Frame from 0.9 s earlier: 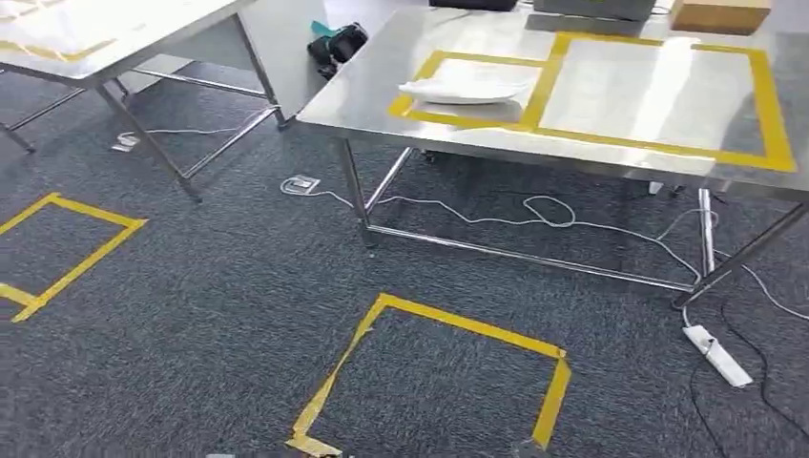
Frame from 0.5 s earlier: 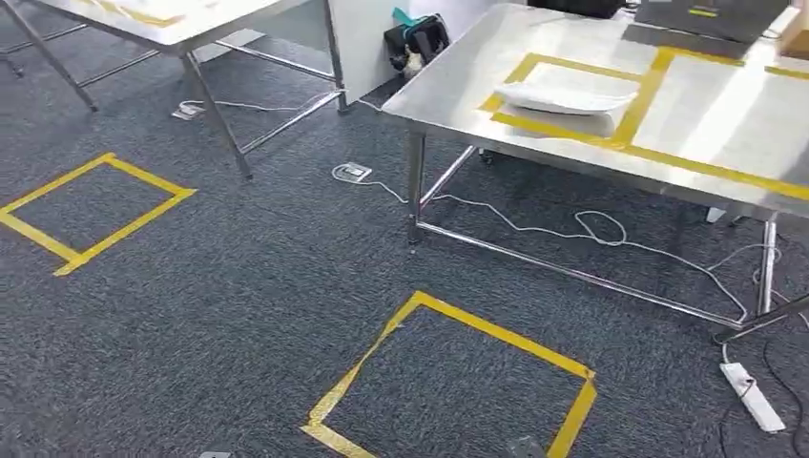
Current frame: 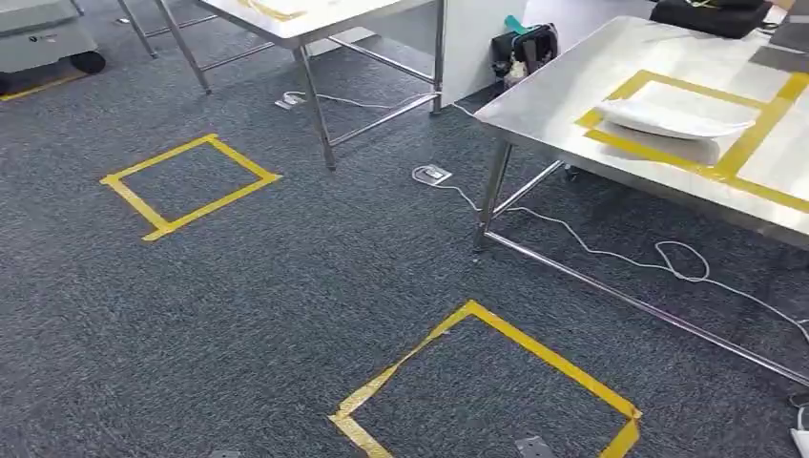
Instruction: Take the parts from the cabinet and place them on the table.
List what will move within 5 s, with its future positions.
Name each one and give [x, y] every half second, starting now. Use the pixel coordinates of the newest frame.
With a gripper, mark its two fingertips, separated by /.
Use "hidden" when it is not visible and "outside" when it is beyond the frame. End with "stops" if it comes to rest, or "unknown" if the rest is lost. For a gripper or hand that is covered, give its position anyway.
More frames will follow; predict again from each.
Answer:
left gripper: [226, 452]/[226, 456] outside outside [241, 443]/[235, 455] stops
right gripper: [527, 439]/[536, 454] [518, 438]/[528, 454] [523, 438]/[532, 454] [527, 439]/[536, 454] outside outside outside [511, 445]/[518, 455] stops

